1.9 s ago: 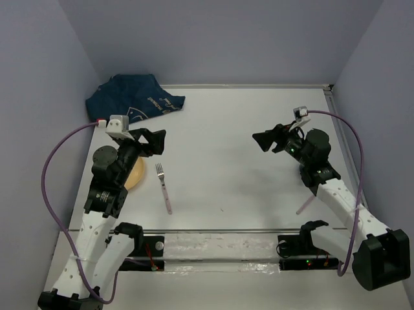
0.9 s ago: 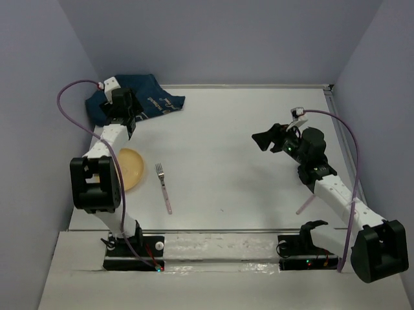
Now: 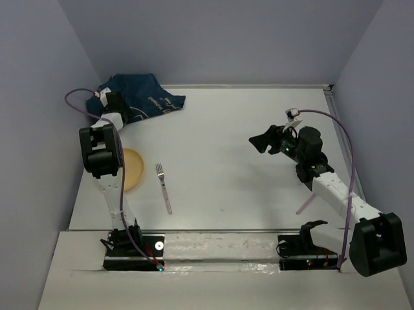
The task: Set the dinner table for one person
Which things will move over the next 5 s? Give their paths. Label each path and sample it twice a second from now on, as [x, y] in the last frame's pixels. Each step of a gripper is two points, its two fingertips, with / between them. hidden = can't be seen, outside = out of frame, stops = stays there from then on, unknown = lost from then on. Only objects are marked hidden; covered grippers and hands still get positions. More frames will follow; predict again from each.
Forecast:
dark blue cloth placemat: [133, 98] [135, 97] [166, 93] [210, 105] [223, 124] [224, 127] [224, 127] [224, 127] [220, 128] [213, 132] [213, 134]
robot's left gripper: [117, 123]/[128, 115] [124, 119]/[124, 119] [167, 93]/[167, 93] [194, 79]/[194, 79] [192, 116]/[208, 109] [162, 124]/[176, 115] [164, 122]/[175, 115] [168, 118]/[168, 118] [165, 113]/[165, 113] [164, 121]/[164, 121] [170, 117]/[170, 117]
robot's right gripper: [249, 138]/[259, 136] [249, 138]/[259, 136] [248, 139]/[259, 137] [249, 138]/[262, 137] [249, 141]/[264, 142] [249, 141]/[263, 143] [248, 142]/[261, 143] [246, 142]/[260, 143] [246, 146]/[262, 147] [244, 152]/[260, 152] [251, 148]/[251, 148]

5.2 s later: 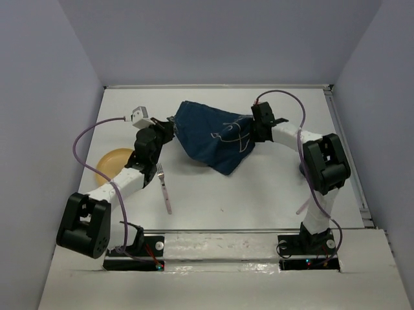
dark blue cloth placemat: [213, 135] [223, 140] [222, 143] [222, 142] [225, 138] [228, 124] [221, 112] [221, 128] [221, 138] [222, 144] [222, 147]
robot's left gripper: [171, 122]/[171, 122] [177, 135]/[177, 135] [177, 138]/[177, 138] [176, 139]/[176, 139] [169, 124]/[169, 124] [165, 81]/[165, 81] [159, 68]/[159, 68] [171, 145]/[171, 145] [173, 159]/[173, 159] [174, 165]/[174, 165] [170, 167]/[175, 165]
robot's right gripper: [255, 138]/[255, 138] [260, 131]/[274, 133] [260, 171]/[272, 174] [265, 176]/[265, 176] [280, 134]/[280, 134] [296, 90]/[296, 90] [293, 70]/[293, 70] [274, 156]/[274, 156] [275, 170]/[275, 170] [277, 170]/[277, 170] [275, 174]/[280, 176]

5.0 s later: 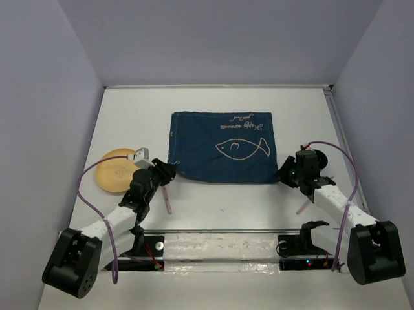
yellow plate: [120, 170] [120, 170] [120, 170] [120, 170] [120, 170] [119, 173] [118, 181] [121, 165] [198, 135] [213, 142] [218, 143]
robot's left gripper: [170, 166]/[175, 164] [170, 159]/[177, 157] [127, 123]/[145, 123] [118, 133]/[142, 131] [119, 135]/[143, 134] [118, 135]/[142, 136] [119, 136]/[143, 137] [116, 136]/[139, 136] [123, 135]/[147, 137] stops
robot's right gripper: [275, 174]/[280, 177] [263, 163]/[268, 164] [184, 156]/[187, 156] [148, 160]/[154, 160] [142, 169]/[148, 168] [141, 170]/[147, 170] [139, 173]/[140, 173] [139, 158]/[140, 158] [225, 140]/[225, 140] [235, 143]/[235, 143] [238, 141]/[239, 141]

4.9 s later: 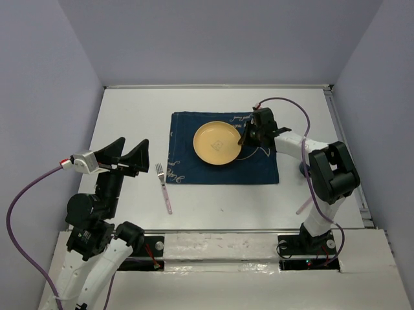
dark blue mug: [314, 163] [314, 163] [314, 163] [314, 163] [312, 161] [292, 132] [267, 117] [262, 118] stops
robot's left gripper: [125, 135]/[148, 137] [125, 135]/[148, 137] [125, 135]/[148, 138] [127, 138]/[150, 143] [127, 139]/[149, 145] [128, 139]/[151, 146] [130, 139]/[152, 145] [130, 139]/[152, 145] [130, 139]/[152, 145] [130, 139]/[152, 145] [123, 138]/[146, 141]
robot's right gripper: [238, 142]/[239, 142] [240, 144]/[240, 144] [242, 138]/[251, 141] [309, 142]/[316, 147] [304, 155]/[309, 158] [300, 140]/[301, 140] [258, 111]/[259, 111] [255, 114]/[256, 114] [254, 115]/[254, 114] [250, 113]/[260, 112] [194, 150]/[204, 147]

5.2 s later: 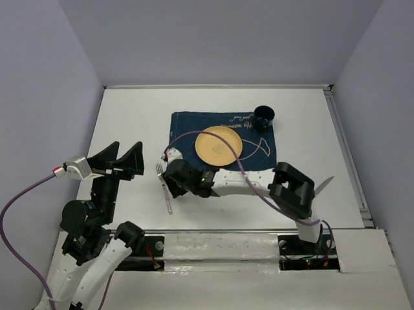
pink-handled fork: [164, 189] [163, 190] [161, 188] [172, 165] [186, 142] [186, 148] stops
robot's left gripper: [118, 139]/[142, 139] [117, 139]/[140, 139] [117, 140]/[140, 140] [114, 141]/[137, 139] [114, 141]/[137, 140] [115, 141]/[138, 140] [117, 141]/[140, 140] [123, 142]/[145, 146] [116, 148]/[134, 156] stops
robot's right gripper: [171, 185]/[180, 180] [159, 194]/[167, 190] [161, 192]/[162, 192] [166, 164]/[167, 163] [187, 141]/[188, 141] [187, 151]/[189, 151] [182, 150]/[191, 150] [239, 154]/[247, 156] [285, 187]/[293, 195] [318, 185]/[323, 195] [308, 190]/[314, 198]

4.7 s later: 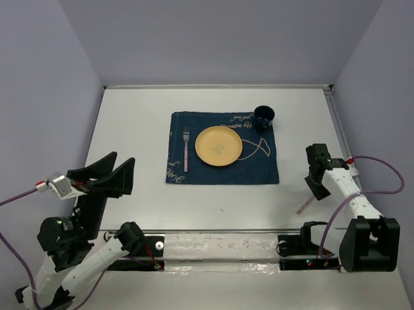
pink-handled knife: [315, 195] [315, 194] [314, 192] [312, 190] [312, 188] [311, 187] [309, 185] [309, 184] [309, 184] [306, 177] [274, 152]
robot's left gripper: [116, 150]/[135, 155] [116, 150]/[135, 155] [116, 150]/[135, 155] [117, 150]/[135, 156] [117, 150]/[136, 156] [117, 150]/[136, 156] [120, 149]/[138, 156] [120, 149]/[138, 156] [120, 149]/[139, 156] [123, 149]/[142, 155] [129, 146]/[149, 152]
robot's right gripper: [315, 187]/[321, 197] [308, 192]/[312, 196] [308, 186]/[313, 193] [305, 189]/[310, 196] [302, 187]/[306, 192] [301, 185]/[306, 191] [302, 178]/[305, 180] [298, 179]/[306, 186] [296, 184]/[301, 188] [298, 183]/[299, 185] [274, 157]/[276, 157]

